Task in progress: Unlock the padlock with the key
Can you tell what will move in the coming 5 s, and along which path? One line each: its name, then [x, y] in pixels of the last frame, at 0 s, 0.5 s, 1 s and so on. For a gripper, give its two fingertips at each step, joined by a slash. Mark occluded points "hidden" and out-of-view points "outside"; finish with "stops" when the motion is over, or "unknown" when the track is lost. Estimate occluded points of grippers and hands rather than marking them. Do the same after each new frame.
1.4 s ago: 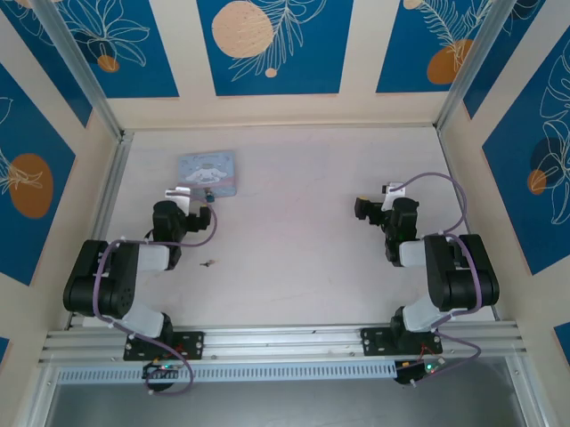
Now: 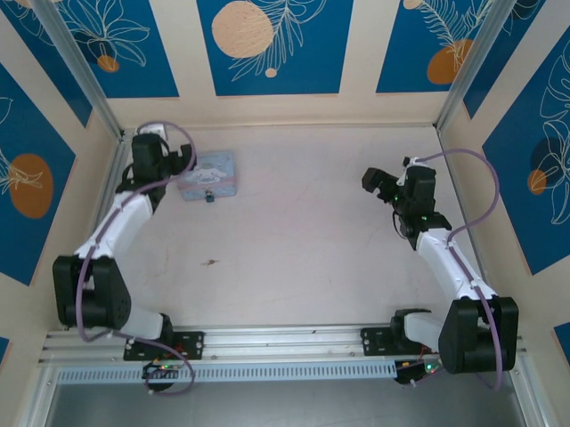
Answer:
light blue tin box: [207, 175] [225, 181] [244, 186] [265, 193] [296, 206] [308, 212] [308, 212] [307, 211] stops
small padlock: [209, 197] [226, 202] [242, 207] [261, 214] [293, 228] [306, 234] stops
robot's left gripper: [154, 157]/[186, 151] [161, 163]/[188, 153] [186, 169]/[209, 160] [250, 186]/[273, 183] [263, 217]/[288, 214] [257, 208]/[284, 203] [250, 206]/[277, 201] [239, 208]/[267, 202] [226, 221]/[253, 212] [211, 237]/[238, 222] [198, 265]/[213, 241]
robot's right gripper: [371, 173]/[398, 185] [342, 199]/[366, 211] [337, 209]/[362, 222] [334, 208]/[358, 221] [339, 202]/[361, 218] [322, 187]/[342, 202] [314, 185]/[334, 200] [329, 178]/[348, 195] [314, 185]/[335, 200] [321, 185]/[344, 200] [300, 219]/[323, 224]

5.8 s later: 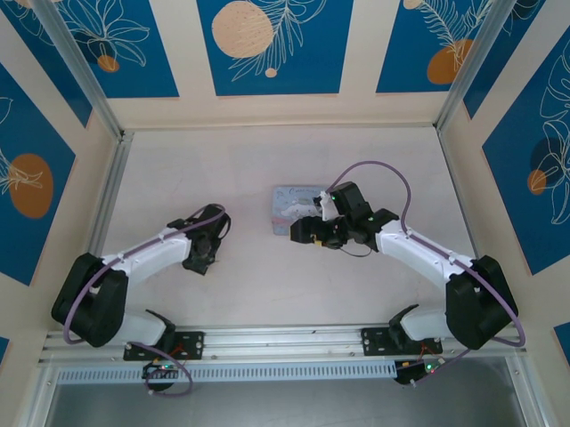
small metal keys: [209, 262] [209, 262] [209, 262] [209, 262] hidden hidden hidden [232, 244] hidden hidden [287, 198]
robot's left gripper: [200, 265]/[208, 249] [201, 268]/[205, 253] [201, 268]/[205, 256] [202, 266]/[206, 255] [203, 267]/[207, 256] [203, 267]/[207, 257] [207, 261]/[207, 261] [224, 245]/[224, 244] [237, 223]/[237, 222] [262, 201]/[262, 201] [285, 193]/[285, 193]
robot's right gripper: [291, 236]/[311, 240] [289, 231]/[308, 235] [288, 228]/[308, 232] [287, 228]/[307, 232] [285, 226]/[304, 230] [284, 226]/[303, 231] [282, 226]/[302, 230] [285, 224]/[304, 229] [289, 223]/[305, 228] [296, 206]/[303, 210] [296, 194]/[299, 198]

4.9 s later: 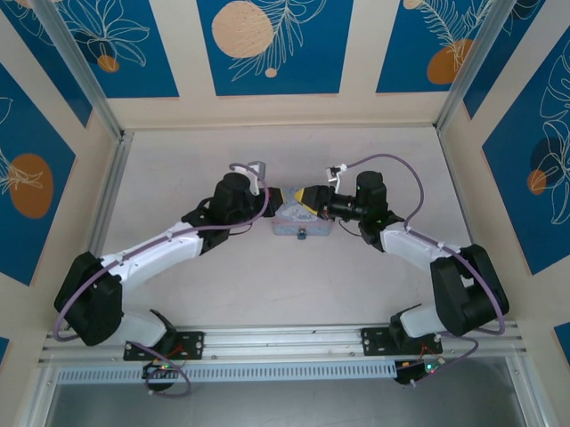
small metal keys: [285, 199] [293, 195] [296, 194] [299, 194] [305, 200] [305, 238] [321, 259] [335, 276] stops
robot's left gripper: [282, 194]/[282, 194] [291, 188]/[291, 188] [294, 186]/[294, 186] [297, 186]/[297, 186] [272, 191]/[298, 186] [263, 190]/[292, 187] [256, 205]/[286, 199] [253, 202]/[284, 192] [256, 201]/[285, 188] [259, 207]/[287, 194] [265, 210]/[293, 197]
robot's right gripper: [296, 195]/[300, 200] [295, 190]/[297, 194] [296, 190]/[296, 191] [300, 192]/[300, 192] [307, 196]/[307, 196] [309, 234]/[309, 234] [324, 260]/[337, 268] [329, 264]/[346, 271] [330, 269]/[346, 274] [325, 267]/[339, 271] [330, 267]/[348, 274]

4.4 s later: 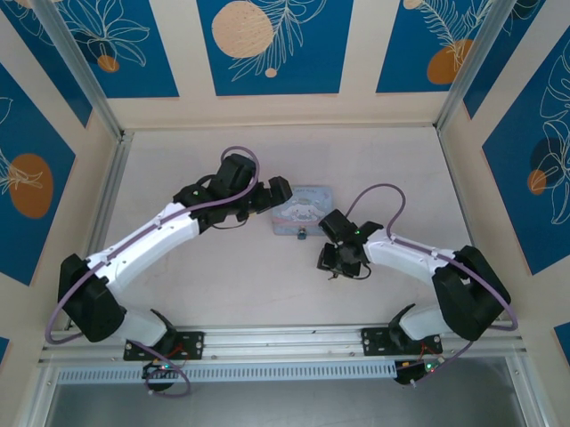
small metal keys: [335, 276] [334, 279] [334, 282] [334, 282] [334, 282] [331, 280] [323, 274] stops
robot's left gripper: [258, 206]/[286, 193] [264, 209]/[292, 197] [267, 208]/[295, 195] [270, 207]/[297, 194] [271, 208]/[298, 195] [271, 208]/[298, 195] [269, 214]/[296, 202] [267, 218]/[294, 205] [265, 212]/[291, 199] stops
robot's right gripper: [325, 266]/[339, 270] [329, 268]/[347, 274] [330, 272]/[345, 284] [329, 275]/[342, 286] [335, 279]/[343, 286] [331, 272]/[333, 273] [324, 268]/[325, 268] [318, 264]/[333, 270] [312, 268]/[329, 270] [315, 270]/[330, 270] [323, 270]/[329, 270]

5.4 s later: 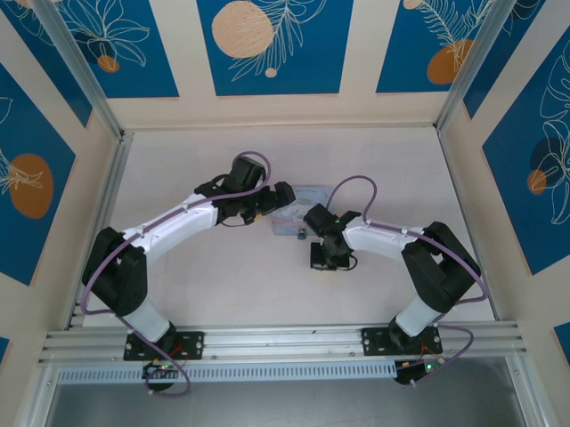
small metal keys: [322, 270] hidden hidden hidden hidden hidden hidden [303, 212] [302, 209] [301, 205] [303, 191]
robot's left gripper: [263, 212]/[290, 199] [263, 215]/[289, 201] [267, 220]/[292, 205] [279, 232]/[298, 209] [292, 230]/[304, 202] [303, 222]/[310, 199] [309, 215]/[312, 204] [309, 214]/[311, 207] [310, 211]/[310, 211] [306, 206]/[306, 206] [304, 179]/[304, 179]
robot's right gripper: [323, 267]/[324, 267] [323, 264]/[323, 264] [323, 262]/[324, 262] [316, 244]/[317, 244] [304, 217]/[304, 217] [299, 214]/[300, 214] [299, 218]/[300, 218] [307, 220]/[308, 220] [309, 218]/[309, 219] [320, 218]/[329, 224] [317, 198]/[322, 206]

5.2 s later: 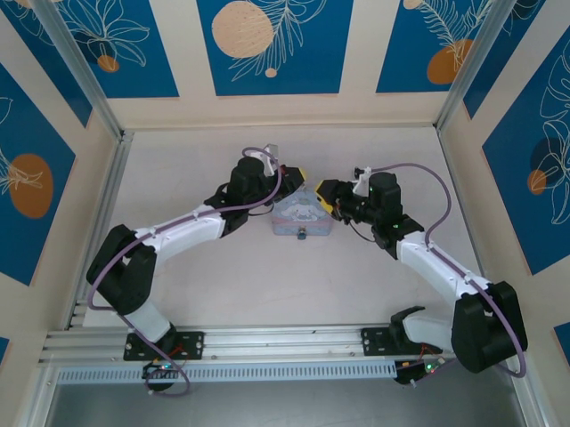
small metal keys: [305, 184] [309, 179] [309, 178] [309, 180] [310, 185] [309, 189] [308, 194] [307, 196] [308, 195] [308, 195] [302, 192]
robot's left gripper: [305, 175]/[305, 175] [309, 169]/[309, 169] [310, 168]/[310, 167] [309, 167]/[309, 167] [288, 182]/[306, 167] [287, 171]/[306, 163] [299, 186]/[308, 183] [306, 190]/[312, 187] [307, 192]/[311, 190] [311, 189]/[311, 189] [303, 188]/[303, 188]
robot's right gripper: [315, 188]/[319, 197] [311, 176]/[313, 181] [309, 176]/[310, 179] [308, 177]/[308, 177] [317, 184]/[317, 184] [315, 198]/[315, 198] [312, 198]/[312, 198] [311, 197]/[311, 197] [311, 195]/[311, 196] [311, 196]/[311, 196] [324, 181]/[327, 192]

